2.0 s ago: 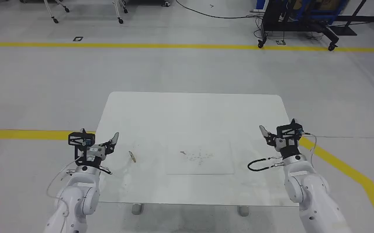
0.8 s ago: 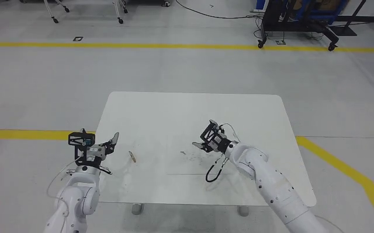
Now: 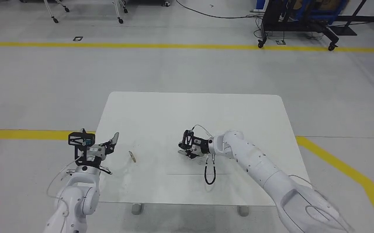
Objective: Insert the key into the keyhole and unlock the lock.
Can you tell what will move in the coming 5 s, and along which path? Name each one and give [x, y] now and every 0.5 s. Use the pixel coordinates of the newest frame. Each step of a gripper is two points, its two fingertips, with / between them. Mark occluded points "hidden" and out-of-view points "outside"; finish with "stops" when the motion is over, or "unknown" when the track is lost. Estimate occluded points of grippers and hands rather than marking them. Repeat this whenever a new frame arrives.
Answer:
small metal key: [183, 153] hidden hidden [179, 138] [176, 133] [170, 128] [167, 126] [164, 126] [162, 126] [161, 128] [167, 124]
robot's left gripper: [83, 130]/[121, 134] [83, 130]/[121, 134] [83, 130]/[121, 134] [83, 130]/[121, 134] [122, 128]/[137, 132] [153, 124]/[148, 129] [162, 128]/[161, 131] [162, 131]/[162, 131] [158, 127]/[158, 127] [158, 128]/[158, 128] [143, 120]/[142, 123]
robot's right gripper: [178, 153]/[180, 146] [177, 145]/[177, 145] [174, 145]/[174, 144] [178, 136]/[178, 136] [177, 129]/[177, 129] [173, 119]/[173, 119] [163, 121]/[163, 120] [162, 121]/[163, 121] [163, 123]/[163, 123] [161, 127]/[161, 127] [170, 120]/[170, 119]

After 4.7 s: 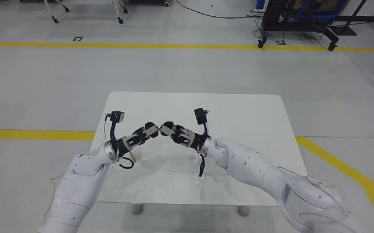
small metal key: [160, 129] [171, 122] [181, 116] stops
robot's left gripper: [157, 127]/[157, 127] [126, 116]/[142, 123] [120, 148]/[148, 155] [127, 152]/[141, 154] [123, 154]/[135, 156] [129, 154]/[133, 155] [128, 156]/[128, 156] [133, 148]/[134, 148] [133, 150]/[134, 150] [132, 150]/[137, 151] [129, 153]/[133, 154]
robot's right gripper: [161, 127]/[161, 127] [184, 114]/[184, 114] stops

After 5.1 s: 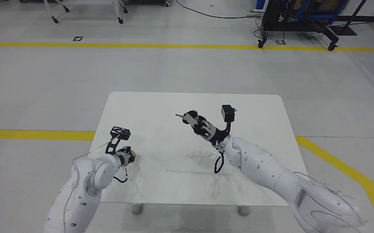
small metal key: [181, 116] [181, 116] [181, 115] [183, 110] [195, 103] [202, 100] [202, 100] [202, 100] [195, 105] [188, 110] [188, 110]
brass padlock: [133, 154] [136, 150] [141, 145] [149, 134] [166, 115] [175, 105] [176, 105] [176, 105] [176, 103] [177, 100] [180, 104]
robot's left gripper: [132, 152]/[133, 152] [133, 152]/[134, 152] [141, 136]/[141, 136] [146, 131]/[147, 131] [167, 107]/[167, 107] [179, 101]/[179, 101] [179, 101]/[179, 101] [179, 101]/[179, 101] [179, 99]/[179, 98] [178, 96]/[178, 96] [181, 100]/[181, 100]
robot's right gripper: [185, 114]/[185, 114] [185, 114]/[185, 114] [185, 114]/[185, 114] [186, 112]/[186, 112] [200, 102]/[200, 102] [207, 100]/[207, 99] [207, 100]/[207, 99] [207, 100]/[207, 99] [201, 108]/[201, 108] [191, 108]/[191, 108] [190, 108]/[190, 108]

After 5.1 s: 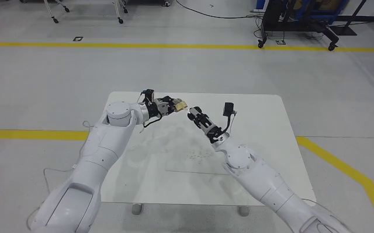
small metal key: [188, 110] [192, 103] [186, 101] [187, 106] [187, 110] [188, 110] [188, 110] [188, 109] [189, 108] stops
robot's right gripper: [190, 108]/[190, 108] [195, 101]/[195, 102] [190, 99]/[190, 100] [191, 105]/[191, 105] [191, 109]/[191, 109] [190, 109]/[190, 109] [192, 107]/[192, 107] [191, 107]/[191, 107] [192, 105]/[192, 105] stops

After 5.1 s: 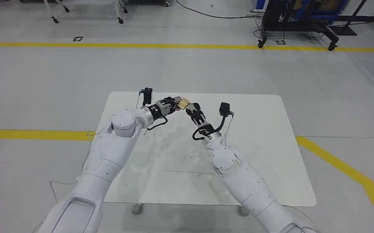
small metal key: [188, 105] [187, 103] [187, 105] [188, 107] [187, 110] [187, 113] [186, 116] [187, 115] [188, 112] [188, 116] [187, 123]
brass padlock: [182, 103] [181, 101] [182, 106] [182, 108] [182, 109] [182, 110] [182, 111] [183, 109] [184, 107] [185, 110] [186, 115]
robot's left gripper: [182, 99]/[182, 99] [180, 98]/[180, 97] [182, 102]/[182, 102] [185, 107]/[185, 107] [184, 105]/[184, 105] [185, 104]/[185, 104] [187, 109]/[187, 108] [187, 108]/[187, 108] [187, 103]/[187, 103] [184, 101]/[184, 101] [186, 104]/[186, 104]
robot's right gripper: [189, 103]/[190, 103] [191, 98]/[194, 107] [215, 98]/[194, 112] [192, 103]/[190, 104] [189, 102]/[189, 102] [189, 113]/[180, 127] [185, 113]/[180, 121] [184, 113]/[184, 114] [188, 111]/[188, 111] [185, 114]/[183, 117] [214, 106]/[197, 126]

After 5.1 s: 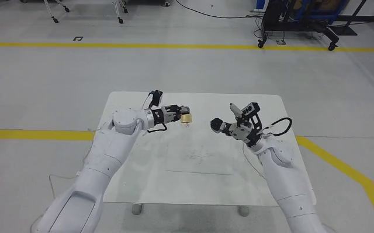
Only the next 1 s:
small metal key: [187, 124] [194, 142] [190, 150]
brass padlock: [186, 116] [191, 136] [188, 144]
robot's left gripper: [189, 109]/[189, 109] [189, 134]/[189, 134] [175, 140]/[194, 137]
robot's right gripper: [232, 104]/[210, 123] [265, 108]/[234, 123] [265, 108]/[234, 123]

